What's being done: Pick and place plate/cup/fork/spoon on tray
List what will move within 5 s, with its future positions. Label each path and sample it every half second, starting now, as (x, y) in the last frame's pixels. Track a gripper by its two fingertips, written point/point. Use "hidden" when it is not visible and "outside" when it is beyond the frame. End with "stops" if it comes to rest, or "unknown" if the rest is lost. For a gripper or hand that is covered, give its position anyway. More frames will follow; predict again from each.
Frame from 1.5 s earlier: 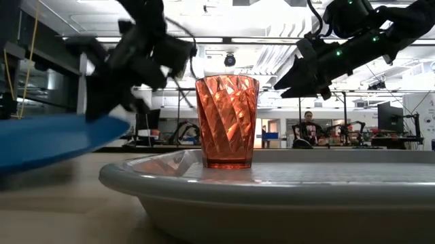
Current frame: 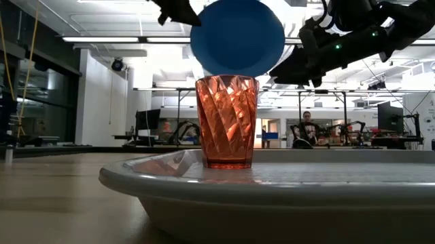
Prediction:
blue plate: (237, 37) (277, 20) (317, 3) (386, 55) (391, 88) (382, 114) (371, 149) (367, 165) stops
robot's left gripper: (199, 25)/(199, 25) outside outside (327, 17)/(327, 17) (318, 62)/(318, 62) (307, 76)/(308, 74) (304, 82)/(306, 76) (303, 83)/(305, 76) outside (228, 15)/(228, 15) (219, 7)/(219, 7)
robot's right gripper: (272, 73)/(276, 80) (299, 78)/(307, 83) (305, 79)/(313, 83) (305, 79)/(313, 84) (305, 80)/(313, 85) (304, 80)/(313, 85) (304, 80)/(313, 85) (304, 80)/(313, 85) (304, 80)/(313, 85) (309, 79)/(315, 91) (406, 58)/(405, 64)

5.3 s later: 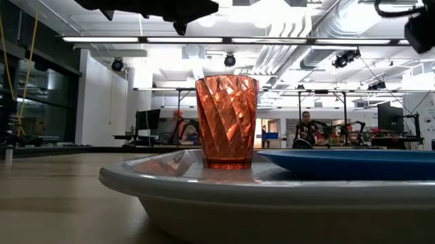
blue plate: (367, 165) (367, 165) (364, 165) (360, 165) (356, 165) (353, 165) stops
robot's left gripper: (218, 8)/(218, 8) (218, 8)/(218, 8) (218, 9)/(218, 9) (218, 10)/(218, 10) (218, 11)/(218, 11) (197, 22)/(197, 22) (164, 42)/(164, 42) (134, 60)/(134, 60) (120, 54)/(120, 54) (119, 57)/(119, 57) (119, 58)/(119, 58)
robot's right gripper: outside outside outside outside outside outside (335, 60)/(335, 60) (318, 52)/(318, 52) (327, 47)/(327, 47) (337, 32)/(337, 32) (333, 59)/(333, 59)

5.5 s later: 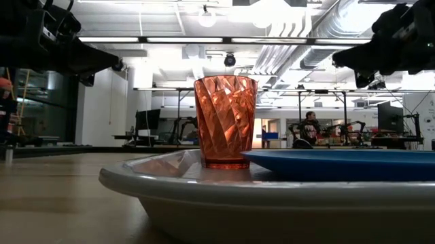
robot's left gripper: (119, 61)/(119, 61) (118, 60)/(118, 60) (112, 76)/(112, 76) (112, 67)/(112, 67) (109, 55)/(109, 55) stops
robot's right gripper: (334, 57)/(334, 57) (337, 77)/(337, 77) (337, 78)/(337, 78) (340, 55)/(340, 55) (340, 59)/(340, 59) stops

